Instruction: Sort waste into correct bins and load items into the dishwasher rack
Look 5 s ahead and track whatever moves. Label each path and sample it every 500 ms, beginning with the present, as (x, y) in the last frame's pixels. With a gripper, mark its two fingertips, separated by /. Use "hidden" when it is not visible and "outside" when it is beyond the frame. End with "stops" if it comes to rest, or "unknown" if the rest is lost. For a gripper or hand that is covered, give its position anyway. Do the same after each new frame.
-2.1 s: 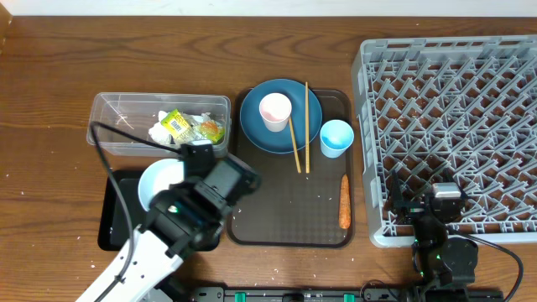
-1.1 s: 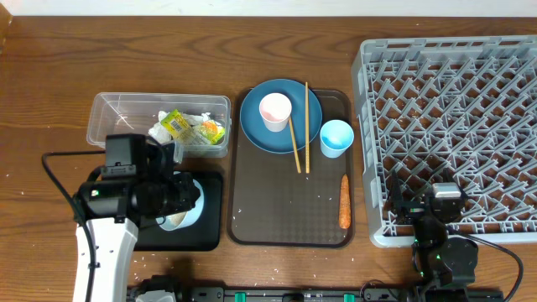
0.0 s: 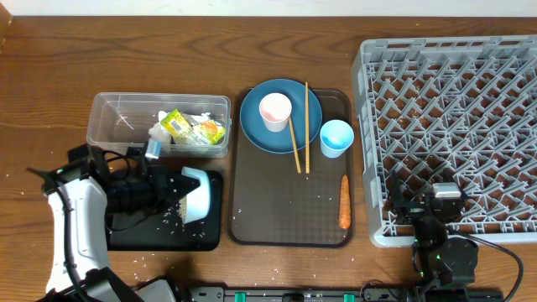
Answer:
light blue bowl: (194, 195) (185, 196) (186, 196) (187, 196) (186, 194) (186, 193) (186, 192) (186, 191) (186, 190) (184, 186) (180, 181)
white rice: (180, 208) (170, 217) (169, 221) (171, 224) (172, 223) (172, 222) (172, 221) (172, 220) stops
robot's left gripper: (197, 184)/(198, 183) (180, 181)/(181, 181) (181, 181)/(181, 180) (183, 183)/(183, 183) (182, 182)/(182, 182) (181, 180)/(181, 179) stops

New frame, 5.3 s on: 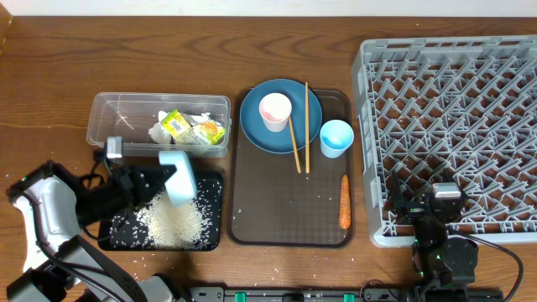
light blue bowl: (178, 178) (184, 181) (190, 185) (218, 190) (258, 205) (271, 211) (275, 213) stops
robot's left gripper: (174, 168)/(174, 168) (165, 170)/(165, 170) (196, 174)/(197, 174) (239, 186)/(240, 186) (288, 207)/(289, 207) (295, 214)/(296, 215) (285, 212)/(305, 216) (302, 215)/(323, 219) (334, 209)/(355, 215) stops

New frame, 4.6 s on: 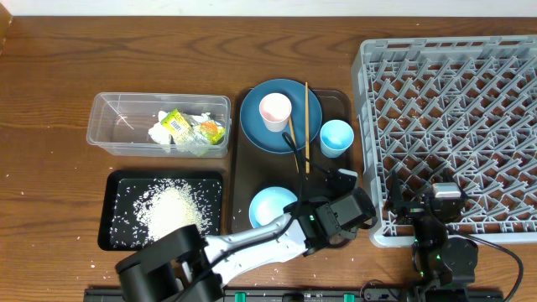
robot's left gripper: (336, 208)/(356, 213) (334, 210)/(353, 215) (336, 212)/(348, 216) (324, 208)/(336, 211) (332, 207)/(345, 210) (339, 205)/(354, 209) (336, 205)/(350, 210) (333, 207)/(348, 212) (329, 204)/(344, 208) (329, 201)/(344, 205) (328, 202)/(337, 205)

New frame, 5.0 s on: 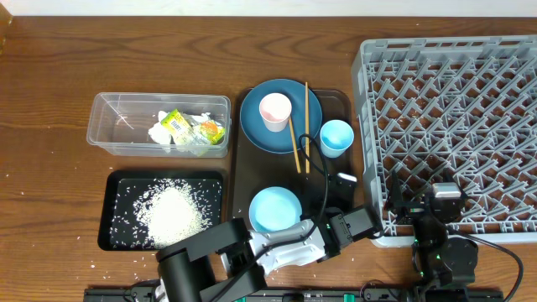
orange carrot: hidden hidden hidden hidden hidden (195, 208) hidden hidden hidden hidden (202, 216)
robot's left gripper: (328, 202)/(337, 205) (330, 200)/(339, 203) (299, 192)/(308, 194) (226, 184)/(235, 184) (197, 199)/(206, 198) (192, 208)/(200, 206) (200, 208)/(209, 207) (199, 207)/(212, 207) (201, 206)/(211, 206) (232, 179)/(243, 177) (242, 136)/(254, 133)

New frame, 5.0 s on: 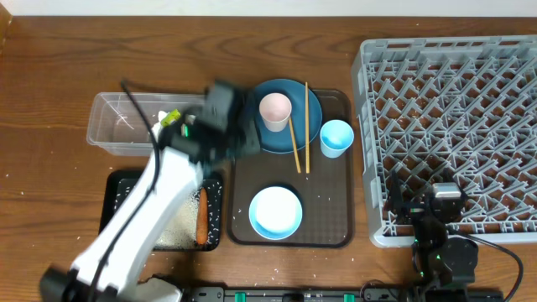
pale pink cup: (275, 112) (275, 112) (275, 112) (270, 111) (274, 112) (274, 111) (274, 111) (274, 111) (274, 112) (270, 102) (281, 123)
robot's left gripper: (242, 136)/(254, 133) (248, 108)/(264, 104) (262, 111)/(277, 108) (259, 114)/(274, 111) (261, 102)/(276, 99) (253, 105)/(268, 102) (251, 110)/(266, 107) (253, 113)/(268, 110) (260, 116)/(262, 116) (256, 108)/(257, 108) (261, 134)/(262, 134)

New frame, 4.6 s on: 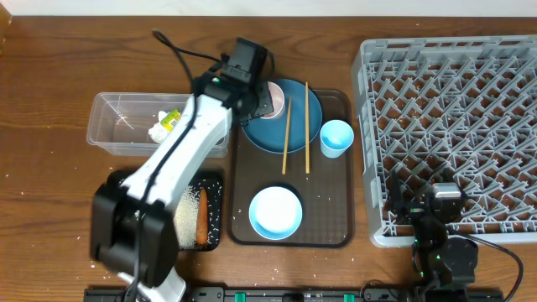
pale pink cup: (268, 100) (284, 129) (300, 155) (305, 149) (295, 138) (295, 138) (302, 145) (312, 157) (316, 161) stops
robot's left gripper: (254, 105)/(255, 104) (270, 141)/(271, 141) (290, 153)/(291, 154) (303, 152)/(303, 153) (282, 131)/(283, 131) (283, 134)/(284, 134) (295, 143)/(296, 143) (308, 156)/(309, 156) stops
robot's right gripper: (395, 171)/(442, 170) (395, 171)/(442, 170) (395, 171)/(442, 170) (356, 193)/(386, 174) (349, 232)/(355, 193) (346, 197)/(340, 162) (339, 187)/(333, 154) (332, 200)/(322, 156) (331, 181)/(325, 146) (325, 187)/(318, 152) (323, 179)/(319, 154)

